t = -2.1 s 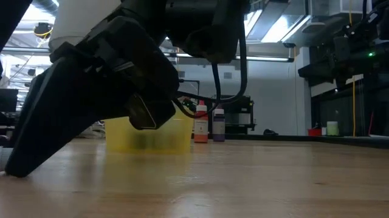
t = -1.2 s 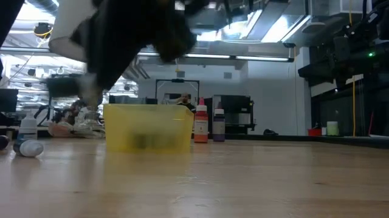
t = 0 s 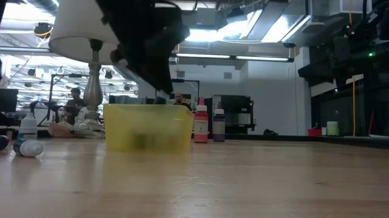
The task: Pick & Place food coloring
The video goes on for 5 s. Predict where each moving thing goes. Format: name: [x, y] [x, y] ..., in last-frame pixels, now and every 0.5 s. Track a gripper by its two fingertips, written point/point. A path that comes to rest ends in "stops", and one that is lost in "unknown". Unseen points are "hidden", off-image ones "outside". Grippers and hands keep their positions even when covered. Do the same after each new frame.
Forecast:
dark green food coloring bottle: [161, 97] [156, 130] [156, 136] stops
blue food coloring bottle: [28, 131] [28, 131] [28, 131] [28, 131] [28, 131] [28, 131] [28, 131] [24, 133] [45, 110] [112, 74] [130, 92]
robot's left gripper: [166, 92]/[170, 92] [163, 119]/[166, 120] [162, 122]/[168, 123] [146, 78]/[153, 74] [55, 85]/[64, 83] [27, 117]/[41, 119] [27, 127]/[40, 131] [24, 127]/[30, 129] [44, 105]/[48, 105] [120, 66]/[124, 64] [128, 87]/[131, 86]

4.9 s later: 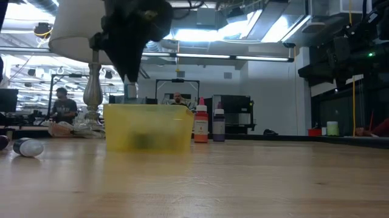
blue food coloring bottle: [131, 89] [128, 106] [126, 123] [125, 133] stops
robot's left gripper: [129, 82]/[132, 81] [124, 101]/[127, 101] [122, 122]/[125, 123] [123, 111]/[129, 112] [113, 76]/[122, 70] [19, 44]/[30, 44] outside/[17, 68] outside/[22, 100] [4, 115]/[36, 119] outside/[11, 134] outside/[8, 147]

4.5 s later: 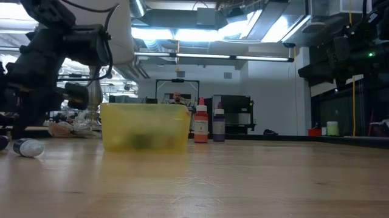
red food coloring bottle: [1, 142] [3, 142] [5, 142] [32, 131] [94, 102] [130, 80] [166, 92] [170, 114] [167, 125] [165, 132] [166, 134]
robot's left gripper: outside/[11, 134] outside/[8, 147] outside/[9, 148] [26, 145]/[36, 144] [99, 109]/[105, 107] [135, 74]/[138, 71] [173, 89]/[176, 87] [177, 106]/[180, 105] [171, 117]/[174, 117] [173, 126]/[176, 126] [172, 129]/[178, 129]

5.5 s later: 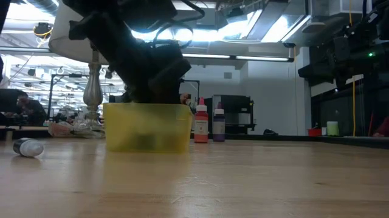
black food coloring bottle: [28, 148] [28, 148] [28, 148] [28, 148] [28, 148] [28, 148] [33, 148] [29, 147] [29, 147] [26, 145] [30, 125]
robot's left gripper: [176, 123]/[186, 123] [168, 96]/[177, 92] [104, 63]/[90, 47] [81, 76]/[49, 66] [48, 117]/outside [63, 146]/[17, 149] [60, 146]/[26, 148] [44, 147]/[16, 147] [38, 148]/[24, 148] [35, 146]/[22, 146] [38, 126]/[25, 125]

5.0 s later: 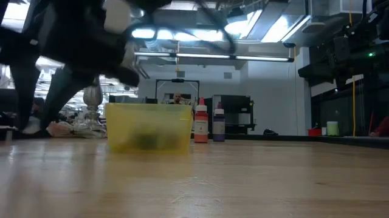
black food coloring bottle: [30, 125] [92, 77] [154, 29] [177, 14] [174, 21] [163, 52] [146, 86] [136, 106] [133, 117] [133, 118] [133, 120]
robot's left gripper: [38, 126]/[25, 125] [64, 81]/[53, 78] [163, 24]/[159, 21] [192, 2]/outside [185, 12]/[185, 9] [167, 49]/[168, 46] [151, 83]/[152, 81] [140, 98]/[139, 96] [140, 110]/[139, 110] stops

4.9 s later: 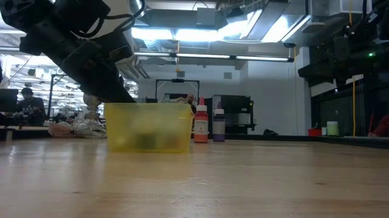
black food coloring bottle: [133, 118] [134, 127] [135, 135] stops
robot's left gripper: [138, 112]/[137, 110] [138, 112]/[137, 111] [141, 92]/[139, 87] [95, 58]/[93, 46] [9, 47]/[13, 38] outside outside outside outside outside [107, 68]/[105, 66]

